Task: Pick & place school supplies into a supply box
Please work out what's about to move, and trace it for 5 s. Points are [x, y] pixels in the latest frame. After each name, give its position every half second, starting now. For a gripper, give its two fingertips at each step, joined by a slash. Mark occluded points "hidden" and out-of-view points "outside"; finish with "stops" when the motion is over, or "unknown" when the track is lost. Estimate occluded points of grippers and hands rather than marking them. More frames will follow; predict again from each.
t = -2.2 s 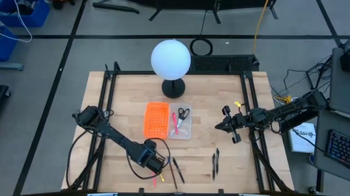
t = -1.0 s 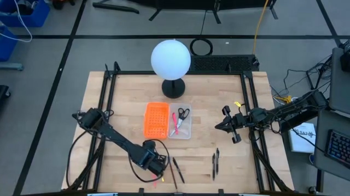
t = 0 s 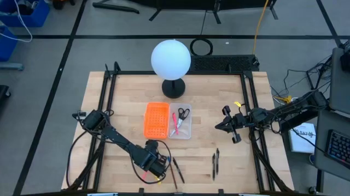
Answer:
pink pen: [149, 170] [153, 158] [170, 138] [177, 122] stops
robot's left gripper: [155, 150]/[156, 151] [159, 144]/[159, 144] [177, 123]/[177, 123] [181, 106]/[181, 107] [180, 108]/[181, 108] [179, 109]/[181, 110] [179, 111]/[183, 112] [177, 111]/[182, 114] [167, 109]/[169, 111] [154, 121]/[154, 122] [144, 117]/[144, 117]

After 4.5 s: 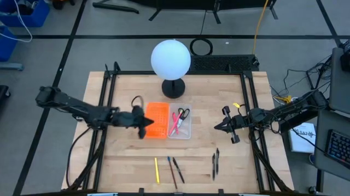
robot's left gripper: [154, 121]/[154, 122] [144, 117]/[144, 117] [138, 120]/[138, 121] [139, 123]/[139, 124] stops
robot's right gripper: [214, 127]/[214, 127] [214, 128]/[214, 128] [214, 123]/[214, 123] [214, 124]/[214, 124] [211, 120]/[211, 120] [209, 115]/[209, 115] [190, 151]/[190, 151] [206, 164]/[206, 164] [219, 152]/[219, 152] [214, 151]/[219, 149] [217, 151]/[223, 149]

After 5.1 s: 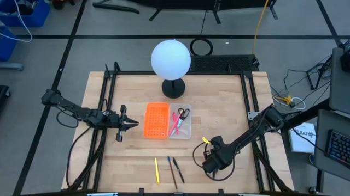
black pen: [217, 161] [217, 161] [217, 161] [217, 161] [217, 161] [220, 162] [221, 155] [209, 145] [184, 121] [183, 122] [185, 119]
robot's right gripper: [217, 152]/[223, 150] [218, 153]/[223, 151] [215, 145]/[221, 143] [216, 153]/[222, 152] [216, 155]/[222, 153] [218, 154]/[219, 153] [216, 150]/[217, 150] [206, 139]/[208, 139] [180, 110]/[181, 110] [177, 113]/[178, 113] [176, 111]/[178, 110]

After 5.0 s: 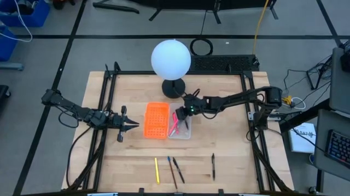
robot's left gripper: [139, 124]/[139, 126] [139, 124]/[139, 126] [139, 125]/[139, 127] [139, 125]/[139, 127] [139, 125]/[139, 126] [139, 124]/[139, 126] [140, 126]/[140, 127] [141, 124]/[141, 125] [153, 135]/[152, 137] [166, 150]/[166, 152] [170, 167]/[166, 172]
robot's right gripper: [176, 111]/[178, 110] [184, 116]/[185, 115] [206, 117]/[206, 117] [210, 120]/[210, 120] [216, 120]/[216, 120] [218, 120]/[218, 120] [223, 120]/[223, 120] [221, 121]/[221, 121] [224, 111]/[224, 111] stops

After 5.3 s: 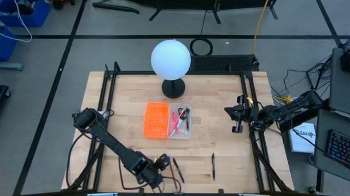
yellow pen: [157, 170] [157, 170] [157, 170] [157, 170] [157, 170] [157, 172] [158, 158] [164, 139] [174, 120] [176, 121] [177, 122]
robot's left gripper: [165, 169]/[159, 173] [164, 169]/[156, 172] [161, 167]/[153, 169] [162, 171]/[155, 173] [157, 172]/[155, 173] [157, 172]/[156, 173] [165, 155]/[164, 156] [167, 136]/[168, 136] [172, 119]/[173, 120] [181, 119]/[182, 119] [174, 119]/[175, 119]

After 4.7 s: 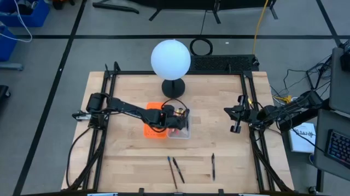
robot's left gripper: [176, 118]/[177, 118] [174, 119]/[175, 119] [180, 115]/[180, 115] [152, 116]/[152, 116] [147, 131]/[147, 131] [146, 122]/[146, 122] [139, 122]/[139, 122] [138, 116]/[138, 117] [133, 109]/[133, 111] [136, 112]/[136, 114] [137, 113]/[137, 115]
robot's right gripper: [223, 109]/[223, 109] [223, 109]/[223, 109] [224, 108]/[224, 108] [225, 108]/[225, 108] [223, 109]/[223, 109] [224, 109]/[224, 109] [221, 111]/[221, 111] [218, 112]/[218, 112] [210, 112]/[210, 112] [197, 139]/[197, 139] [209, 167]/[209, 167]

